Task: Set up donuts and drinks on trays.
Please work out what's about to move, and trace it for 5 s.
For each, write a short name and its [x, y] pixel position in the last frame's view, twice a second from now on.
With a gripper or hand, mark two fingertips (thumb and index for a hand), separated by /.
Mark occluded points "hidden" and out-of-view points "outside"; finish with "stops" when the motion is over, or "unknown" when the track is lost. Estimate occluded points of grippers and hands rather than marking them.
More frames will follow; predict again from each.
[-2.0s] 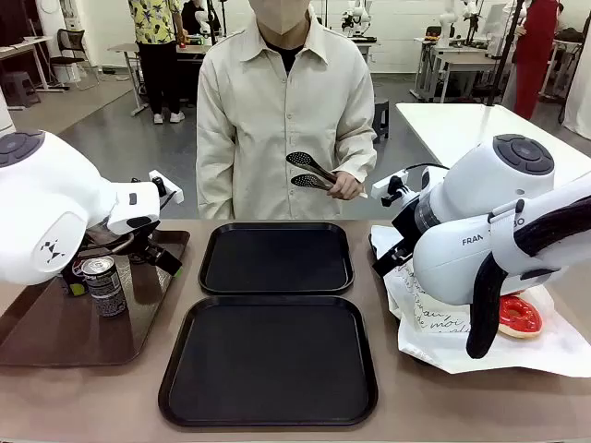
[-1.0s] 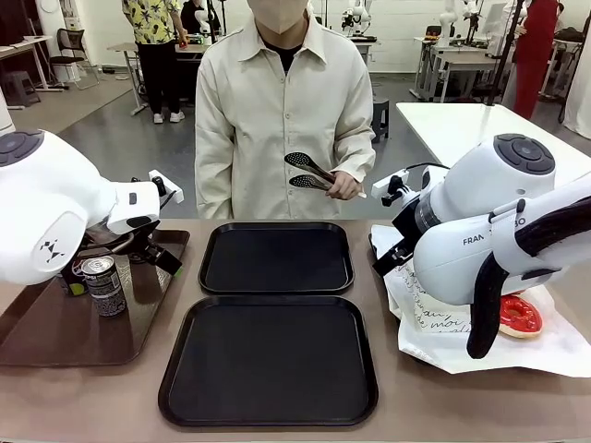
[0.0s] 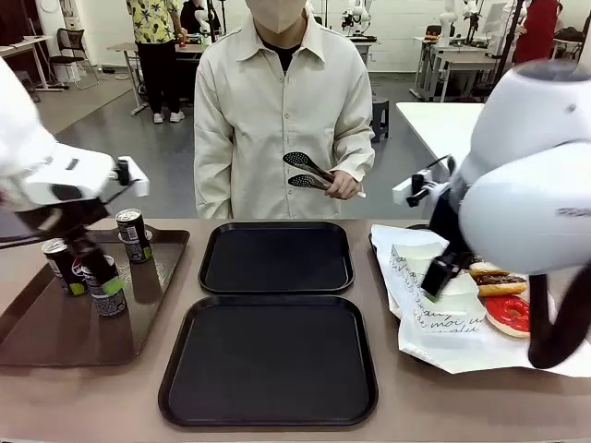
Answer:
metal tongs: [321, 178] [320, 178] [321, 178] [323, 179] [323, 179] [343, 183] [447, 190] [494, 192] [490, 190] [475, 188] [420, 187]
yellow frosted donut: hidden [477, 255] [477, 255] [477, 255] [477, 255] [477, 255] [477, 255] [477, 241] [477, 219] [464, 200] [399, 197]
paper donut holder with script: [419, 258] [419, 258] [419, 258] [419, 258] [419, 258] [419, 258] [419, 258] [419, 258] [419, 258] [410, 255] [363, 241]
hand on the left: outside outside outside outside outside outside outside outside outside [328, 202]/[327, 210] [303, 199]/[303, 211]
hand on the right: [331, 175]/[325, 194] [330, 174]/[325, 194] [331, 175]/[326, 194] [332, 175]/[328, 195] [333, 176]/[329, 195] [353, 179]/[351, 196] [448, 180]/[460, 196] [492, 180]/[509, 194] [490, 180]/[504, 192] [478, 180]/[489, 190] [428, 178]/[434, 190]
robot's left gripper: [116, 289]/[94, 259] [91, 288]/[70, 258] [27, 197]/[32, 209] outside outside outside outside outside outside [50, 180]/[23, 205] [93, 221]/[53, 228]
robot's right gripper: [462, 269]/[431, 298] [481, 266]/[448, 297] [535, 246]/[523, 235] outside outside stops

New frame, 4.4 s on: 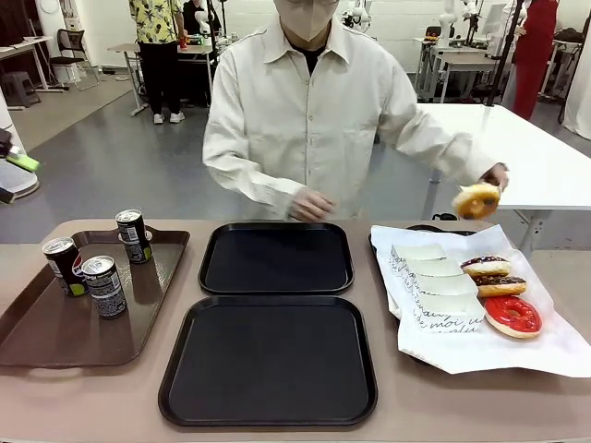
metal tongs: [487, 188] [431, 187] [375, 186] [319, 185] [331, 177] [369, 173] [355, 178] [339, 174] [337, 174] [408, 182] [502, 217]
yellow frosted donut: [477, 201] [412, 198] [347, 194] [282, 190] [284, 217] [313, 254] [319, 261] stops
paper donut holder with script: [419, 258] [372, 244] [325, 229] [278, 214] [286, 228] [311, 263] [316, 269] stops
hand on the left: [332, 202]/[331, 210] [308, 200]/[308, 211] [284, 197]/[284, 211] [260, 195]/[260, 211] [266, 206]/[265, 222] [287, 245]/[285, 262] [250, 220]/[245, 229] outside outside outside outside
hand on the right: [488, 180]/[500, 190] [438, 179]/[445, 190] [388, 177]/[390, 190] [338, 176]/[335, 190] [342, 180]/[340, 197] [361, 178]/[358, 194] [345, 184]/[341, 200] [326, 183]/[327, 197] [323, 183]/[325, 197] [402, 178]/[404, 194] [513, 197]/[528, 215]
robot's left gripper: [37, 172]/[15, 201] [86, 218]/[48, 227] [90, 222]/[50, 229] [93, 226]/[51, 227] [99, 253]/[52, 248] [123, 260]/[75, 258] [132, 268]/[83, 269] [127, 272]/[79, 273] [107, 285]/[86, 286] [100, 281]/[93, 281] [111, 274]/[81, 275]

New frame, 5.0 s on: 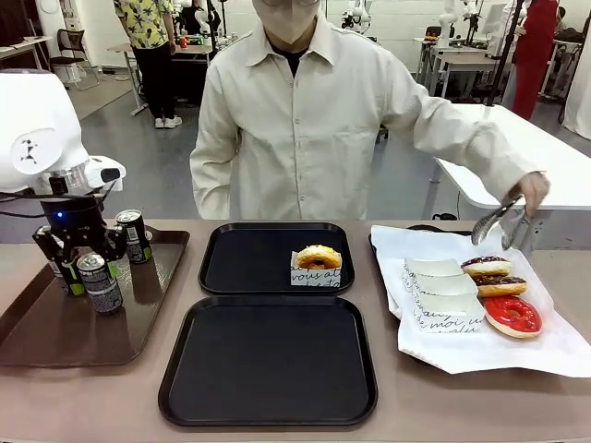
soda can with nutrition label: [100, 283] [98, 256] [96, 228] [123, 206] [186, 220] [185, 236] [120, 244] [154, 244] [128, 258] [57, 259] [112, 248]
metal tongs: [502, 217] [496, 211] [490, 204] [472, 195] [436, 183] [376, 176] [320, 182] [325, 162] [353, 159] [362, 161] [342, 163]
dark frosted donut with white sprinkles: [487, 268] [485, 244] [483, 221] [471, 196] [438, 175] [361, 167] [280, 187] [269, 210] [310, 318] [322, 365] [322, 365]
paper donut holder with script: [433, 275] [433, 275] [433, 275] [433, 275] [402, 258] [293, 210] [267, 211] [272, 228] [310, 337] [320, 376] [320, 376]
hand on the left: outside outside outside [406, 251]/[413, 262] [381, 241]/[383, 258] [275, 192]/[276, 207] [248, 190]/[250, 205] [249, 207]/[251, 223] [288, 307]/[286, 331] [288, 316]/[284, 344] [256, 195]/[252, 205]
hand on the right: [513, 197]/[528, 215] [500, 195]/[513, 212] [487, 194]/[498, 209] [463, 191]/[472, 205] [428, 189]/[431, 203] [381, 179]/[378, 192] [331, 173]/[326, 190] [332, 171]/[325, 184] [349, 171]/[345, 183] [353, 174]/[351, 186] [336, 177]/[333, 188]
robot's left gripper: [111, 274]/[81, 275] [86, 196]/[52, 197] [84, 192]/[51, 193] [131, 195]/[100, 195] [208, 212]/[181, 210] [184, 226]/[158, 223] [107, 233]/[82, 229] [162, 233]/[136, 228] [170, 249]/[145, 244] [61, 250]/[39, 238] [123, 237]/[99, 228]

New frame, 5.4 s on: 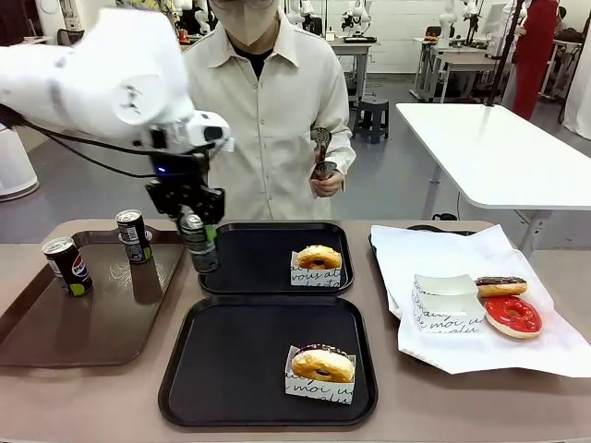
soda can with nutrition label: [199, 244] [220, 247] [221, 258] stops
metal tongs: [321, 160] [319, 157] [350, 170] [457, 210] [529, 239] [524, 239] [491, 225] [442, 205] [422, 196] [408, 186] [378, 175]
chocolate frosted donut: [501, 286] [501, 286] [501, 286] [501, 286] [500, 285] [492, 275] [479, 246] [454, 205] [435, 191] [417, 177] [375, 162]
paper donut holder with script: [444, 292] [444, 292] [444, 292] [444, 292] [444, 292] [441, 292] [439, 293] [439, 293] [436, 283] [378, 254] [268, 214]
hand on the left: outside outside outside outside outside outside outside [343, 209]/[344, 218] [403, 238]/[404, 251] [359, 234]/[355, 250] [256, 198]/[250, 213]
hand on the right: [316, 174]/[311, 184] [315, 172]/[311, 181] [349, 180]/[345, 192] [460, 194]/[468, 212] [532, 215]/[549, 240] [533, 212]/[548, 233] [493, 208]/[503, 223] [426, 206]/[432, 217] [407, 199]/[408, 210] [396, 192]/[394, 204] [375, 182]/[371, 195]
robot's left gripper: [212, 238]/[188, 233] [231, 243]/[208, 238] [232, 255]/[206, 249] [233, 235]/[195, 228] [171, 220]/[126, 213] [146, 226]/[99, 220] [121, 215]/[75, 214] [90, 221]/[46, 220] [77, 221]/[32, 219] [77, 224]/[33, 221] [69, 238]/[24, 235]

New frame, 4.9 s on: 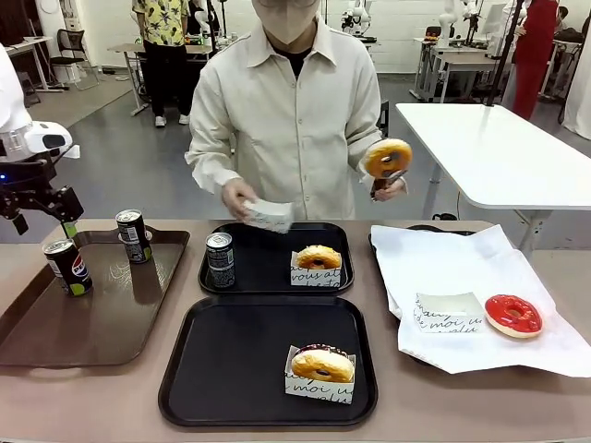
black Pepsi can: [67, 267] [67, 267] [67, 267] [67, 267] [69, 267] [64, 260] [45, 245] [27, 229] [25, 226] [72, 227] [130, 248]
metal tongs: [385, 174] [349, 179] [312, 185] [349, 156] [378, 151] [371, 151] [361, 151] [350, 152] [379, 163] [402, 171] [422, 189]
chocolate frosted donut: [387, 159] [329, 176] [271, 194] [290, 212] [313, 230] [312, 231] [312, 231] [312, 231] [312, 231] [312, 231] hidden
paper donut holder with script: [268, 215] [269, 212] [270, 209] [291, 223] [312, 239] stops
paper donut holder with script: [449, 314] [449, 314] [449, 314] [449, 314] [449, 314] [449, 314] [449, 314] [449, 314] [449, 314] [449, 314] [435, 292]
hand on the left: [257, 198]/[249, 214] [254, 194]/[251, 209] [252, 190]/[253, 203] [270, 208]/[275, 221] [276, 213]/[279, 225] [253, 194]/[249, 203] outside outside [280, 182]/[277, 189] [392, 273]/[397, 284] [413, 285]/[417, 298]
hand on the right: [380, 184]/[376, 196] [355, 177]/[350, 191] [329, 170]/[324, 186] [351, 166]/[346, 181] [365, 162]/[360, 176] [357, 164]/[353, 176] [348, 166]/[344, 178] [339, 169]/[335, 180] [364, 173]/[359, 186] [385, 174]/[379, 189] [402, 183]/[399, 196]
robot's left gripper: [71, 235]/[27, 232] [72, 246]/[27, 244] [81, 254]/[37, 253] [86, 263]/[43, 263] [71, 264]/[70, 264] [72, 263]/[70, 263] [69, 248]/[42, 246] [34, 219]/[5, 216] [38, 221]/[9, 217] [78, 221]/[53, 216] [141, 243]/[120, 234]

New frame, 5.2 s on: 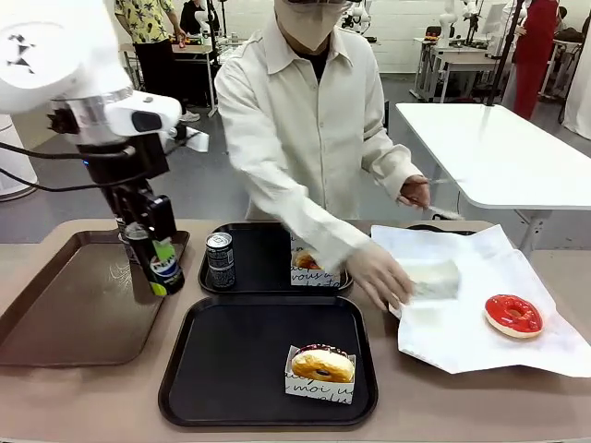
black Pepsi can: [154, 258] [190, 275] [199, 281] [211, 292] [224, 302] [167, 288] [121, 277] [138, 288] [186, 308] [200, 326] [200, 335]
metal tongs: [430, 197] [478, 260] [491, 279] [426, 226] [360, 174] [368, 153] [378, 147] [359, 147] [334, 145] [324, 146] [328, 150]
red frosted donut: [513, 316] [513, 316] [514, 318] [414, 259] [313, 200] [308, 256] [320, 307] stops
paper donut holder with script: [428, 281] [295, 195] [270, 194] [282, 196] [294, 199] [311, 266] [321, 316] stops
hand on the left: [409, 280]/[413, 293] [275, 191]/[281, 202] [250, 191]/[254, 202] [262, 191]/[267, 203] [273, 192]/[279, 203] [290, 249]/[293, 271] [290, 251]/[288, 271] [272, 189]/[268, 197] outside outside outside
hand on the right: [408, 187]/[407, 199] [451, 240]/[464, 253] [468, 257]/[481, 264] [421, 212]/[426, 224] [373, 167]/[371, 184] [380, 155]/[378, 172] [386, 157]/[383, 173] [365, 163]/[359, 178] [334, 162]/[329, 174] [325, 163]/[320, 175] [328, 166]/[323, 178]
robot's left gripper: [164, 256]/[145, 244] [200, 274]/[182, 261] [209, 282]/[192, 267] [213, 287]/[194, 274] [236, 300]/[214, 290] [208, 290]/[186, 279] [128, 274]/[108, 265] [131, 276]/[110, 266] [198, 303]/[174, 292] [217, 324]/[193, 312] [216, 336]/[188, 321]

